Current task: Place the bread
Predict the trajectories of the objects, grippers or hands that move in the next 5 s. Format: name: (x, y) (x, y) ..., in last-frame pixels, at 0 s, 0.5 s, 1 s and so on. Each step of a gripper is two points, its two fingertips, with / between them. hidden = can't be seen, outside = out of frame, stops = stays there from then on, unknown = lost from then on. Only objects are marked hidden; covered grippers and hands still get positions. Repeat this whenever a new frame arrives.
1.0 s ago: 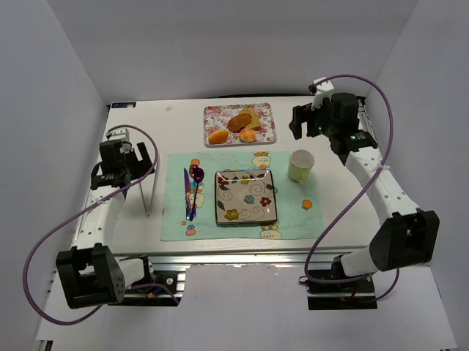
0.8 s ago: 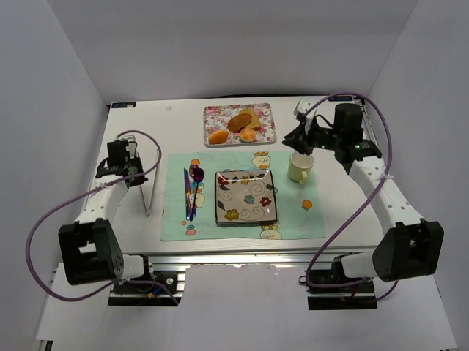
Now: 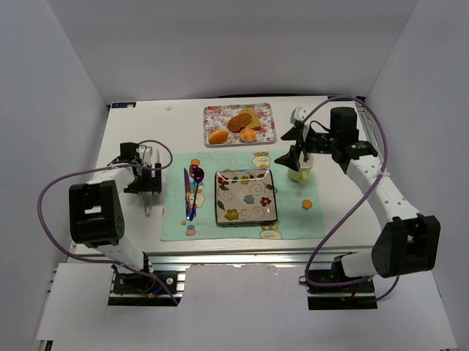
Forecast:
metal tongs: (148, 181) (151, 174) (173, 153) (216, 137) (228, 139) (231, 142) (232, 144) (232, 142) (223, 171) (220, 194) (217, 190)
round bread roll: (248, 135) (248, 135) (248, 135) (248, 135) (248, 135) (248, 135) (250, 134) (250, 131) (249, 159) (250, 184) (249, 184)
robot's left gripper: (139, 191)/(159, 191) (149, 185)/(150, 185) (182, 148)/(188, 147) (212, 143)/(221, 141) (224, 147)/(233, 146) (226, 149)/(236, 147) (231, 151)/(234, 150) (233, 147)/(235, 146) (222, 172)/(225, 171) (218, 204)/(221, 203) (214, 199)/(221, 198)
robot's right gripper: (274, 160)/(281, 138) (278, 159)/(286, 138) (284, 157)/(293, 137) (289, 159)/(300, 139) stops

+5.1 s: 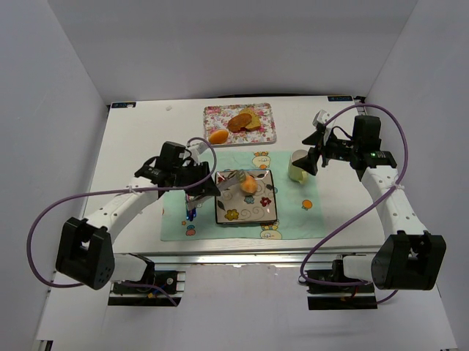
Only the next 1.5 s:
metal tongs: (216, 189) (187, 167) (160, 167) (147, 171)
robot's left gripper: (213, 194)/(220, 193) (194, 176)/(197, 175) (143, 173)/(145, 173) (147, 174)/(155, 173)

